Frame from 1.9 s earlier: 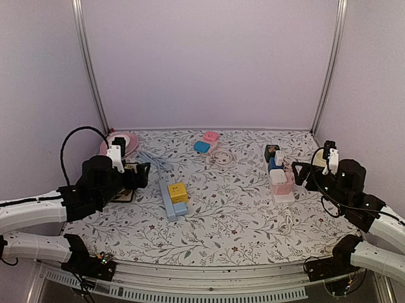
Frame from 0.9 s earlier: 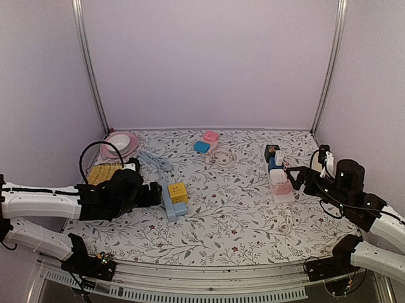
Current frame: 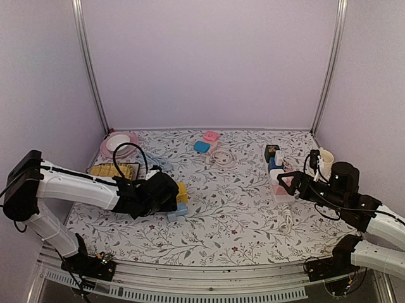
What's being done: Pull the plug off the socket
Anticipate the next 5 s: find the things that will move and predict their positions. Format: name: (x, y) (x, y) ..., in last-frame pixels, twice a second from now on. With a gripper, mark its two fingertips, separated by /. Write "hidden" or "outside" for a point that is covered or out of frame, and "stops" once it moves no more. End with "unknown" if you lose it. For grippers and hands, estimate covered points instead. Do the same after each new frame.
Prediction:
light blue power strip: (168, 200) (168, 200) (176, 204) (190, 211) (193, 213) (192, 214) (186, 215) (186, 214) (187, 214) (188, 214) (199, 215)
yellow cube adapter: (178, 193) (178, 193) (188, 197) (204, 205) (207, 208) (205, 209) (199, 209) (197, 206) (196, 203) (195, 202) (200, 206)
light blue plug: (180, 209) (180, 209) (187, 215) (198, 224) (200, 226) (199, 227) (193, 227) (192, 225) (195, 224) (198, 223) hidden
robot's left gripper: (155, 199)/(175, 198) (160, 202)/(174, 201) (167, 204)/(178, 203) (189, 215)/(197, 215) (190, 217)/(197, 217) (187, 219)/(197, 218) (179, 220)/(187, 218) (182, 220)/(187, 217) (187, 221)/(191, 217) (181, 222)/(191, 217) (174, 216)/(187, 212)
robot's right gripper: (278, 177)/(292, 182) (275, 179)/(289, 185) (259, 191)/(274, 196) (233, 202)/(250, 204) (215, 209)/(232, 211) (207, 206)/(224, 212) (206, 209)/(224, 213) (186, 217)/(204, 219) (188, 221)/(202, 222) (193, 218)/(199, 218) (207, 221)/(213, 218)

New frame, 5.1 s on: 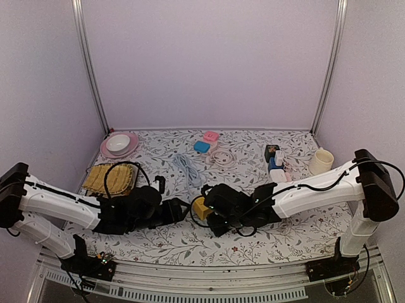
light blue power strip: (203, 215) (206, 216) (208, 215) (209, 217) (208, 218) (209, 220) (210, 222) (211, 223) stops
yellow cube adapter: (203, 208) (206, 209) (208, 206) (210, 208) (208, 209) (208, 211) (210, 214) (211, 215) stops
robot's left gripper: (176, 211)/(190, 207) (187, 210)/(202, 206) (184, 207)/(201, 202) (190, 208)/(207, 204) (192, 208)/(210, 203) (194, 212)/(210, 206) (198, 216)/(214, 209) stops
robot's right gripper: (209, 223)/(216, 219) (210, 227)/(225, 217) (208, 222)/(225, 212) (212, 224)/(225, 216) (212, 224)/(220, 220) (213, 228)/(220, 224) (217, 229)/(224, 224) (219, 228)/(226, 224) stops

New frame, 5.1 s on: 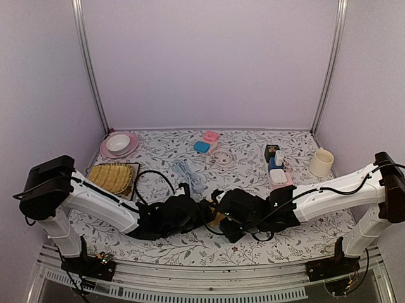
light blue power strip: (213, 223) (215, 224) (214, 224) (213, 224) (213, 224) (213, 224) (213, 225) (211, 226) (210, 227) (208, 230) (206, 232)
yellow cube adapter: (213, 214) (214, 212) (214, 212) (214, 212) (214, 212) (214, 212) (213, 213) (212, 214) (211, 216) (208, 219) (203, 222)
robot's left gripper: (200, 218)/(216, 210) (200, 218)/(216, 210) (197, 214)/(215, 211) (196, 207)/(216, 213) (200, 199)/(218, 212) (208, 202)/(224, 216) (207, 208)/(220, 218) (204, 214)/(220, 222) (205, 215)/(221, 223) (202, 216)/(218, 225) (193, 218)/(209, 226)
robot's right gripper: (221, 228)/(227, 223) (220, 215)/(227, 212) (241, 214)/(247, 212) (244, 219)/(252, 219) (244, 211)/(256, 213) (244, 215)/(257, 217) (236, 227)/(246, 227) (224, 232)/(228, 232) (221, 232)/(222, 232) (217, 231)/(218, 231) (214, 229)/(215, 229)

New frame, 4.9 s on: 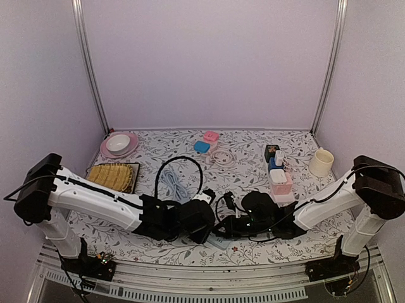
yellow cube adapter: (204, 222) (203, 222) (205, 221) (208, 219) (207, 220) (205, 224) (205, 220) (210, 211) (172, 218) (164, 219) (161, 219)
robot's left gripper: (196, 217)/(212, 226) (194, 219)/(210, 228) (198, 218)/(214, 225) (202, 217)/(218, 224) (203, 216)/(219, 223) (200, 219)/(217, 227) (198, 216)/(214, 225) (202, 208)/(220, 214) (160, 219)/(174, 218) (157, 221)/(170, 217) (153, 221)/(167, 215)
robot's right gripper: (214, 230)/(215, 230) (214, 230)/(216, 230) (219, 229)/(221, 229) (220, 231)/(222, 231) (218, 233)/(220, 232) (217, 231)/(219, 231) (214, 230)/(215, 230) (215, 229)/(217, 229) (226, 226)/(229, 226) (237, 219)/(246, 220) (240, 215)/(258, 217)

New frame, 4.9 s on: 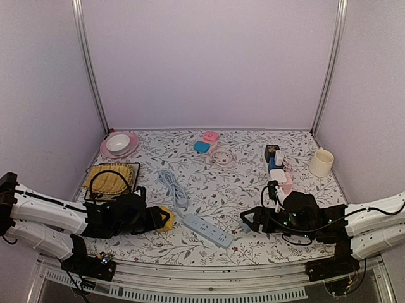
yellow cube adapter: (163, 219) (146, 220) (135, 223) stops
light blue plug: (247, 225) (247, 225) (247, 225) (247, 225) (247, 225) (247, 225) (247, 225) (246, 224) (243, 223) (239, 222) (235, 222)
white power strip: (278, 182) (278, 182) (278, 182) (278, 182) (278, 182) (278, 182) (278, 182) (275, 183) (268, 185) (261, 187) (257, 190)
pink cube adapter: (282, 184) (282, 184) (282, 184) (282, 184) (282, 184) (282, 184) (282, 184) (277, 185) (267, 188) (256, 190) (253, 192)
white square plug: (278, 177) (278, 177) (278, 177) (278, 177) (278, 177) (278, 177) (278, 177) (273, 177) (262, 178) (252, 179) (249, 182)
dark blue cube adapter: (276, 166) (276, 166) (276, 166) (276, 166) (276, 166) (276, 166) (276, 166) (274, 167) (268, 169) (263, 170) (259, 172)
dark patterned cube adapter: (272, 153) (272, 153) (272, 153) (272, 153) (272, 153) (272, 153) (272, 153) (271, 154) (270, 156) (268, 158) (263, 159)
small white charger with cable: (279, 158) (279, 158) (279, 158) (279, 158) (279, 158) (279, 158) (279, 158) (276, 159) (270, 161) (265, 163) (260, 164)
robot's left gripper: (155, 221)/(168, 216) (135, 220)/(153, 214) (125, 217)/(146, 210) (127, 208)/(150, 202) (153, 204)/(179, 205) (171, 207)/(196, 209) (172, 208)/(197, 210) (172, 209)/(197, 211) (178, 210)/(202, 211) (186, 209)/(209, 210) (197, 203)/(219, 203)
robot's right gripper: (241, 215)/(257, 217) (240, 216)/(260, 217) (240, 216)/(260, 218) (246, 213)/(266, 215) (260, 197)/(279, 202) (278, 171)/(300, 176) (288, 164)/(303, 167) (288, 173)/(297, 176) (281, 178)/(286, 180) (262, 186)/(266, 187) (257, 193)/(262, 194)

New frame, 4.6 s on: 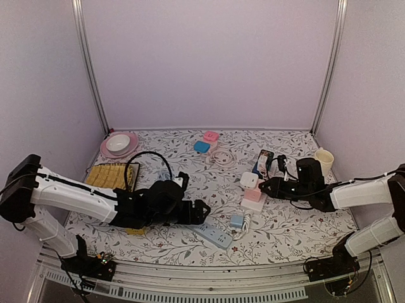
light blue plug: (237, 222) (235, 222) (234, 222) (232, 223) (229, 225) (225, 228) stops
white power strip: (258, 189) (257, 190) (255, 191) (254, 193) (249, 200) (244, 209) stops
pink cube adapter: (254, 191) (253, 193) (252, 194) (252, 195) (248, 204) (243, 214) stops
white square plug: (249, 181) (248, 182) (248, 184) (247, 185) (243, 194) (238, 205) (237, 207) (239, 208) (239, 207) (240, 206) (246, 200)
dark blue cube adapter: (261, 171) (259, 172) (256, 173) (254, 174) (250, 181) (244, 190) (242, 191) stops
dark patterned cube adapter: (266, 158) (262, 159) (258, 160) (255, 160) (250, 167) (243, 174) (241, 176) stops
small white charger with cable: (262, 163) (260, 164) (257, 165) (255, 166) (250, 174) (245, 183) stops
robot's left gripper: (187, 209)/(210, 209) (200, 199)/(222, 198) (228, 187)/(243, 181) (242, 188)/(247, 184) (240, 193)/(242, 191) (234, 213)/(236, 210) (233, 214)/(235, 211) (235, 214)/(237, 212) (236, 213)/(238, 211) (236, 213)/(238, 211) (244, 206)/(245, 204)
robot's right gripper: (259, 187)/(264, 188) (257, 193)/(262, 194) (258, 193)/(263, 194) (260, 195)/(264, 196) (261, 198)/(265, 199) (253, 212)/(259, 213) (253, 215)/(261, 215) (249, 213)/(257, 213) (247, 211)/(255, 212) stops

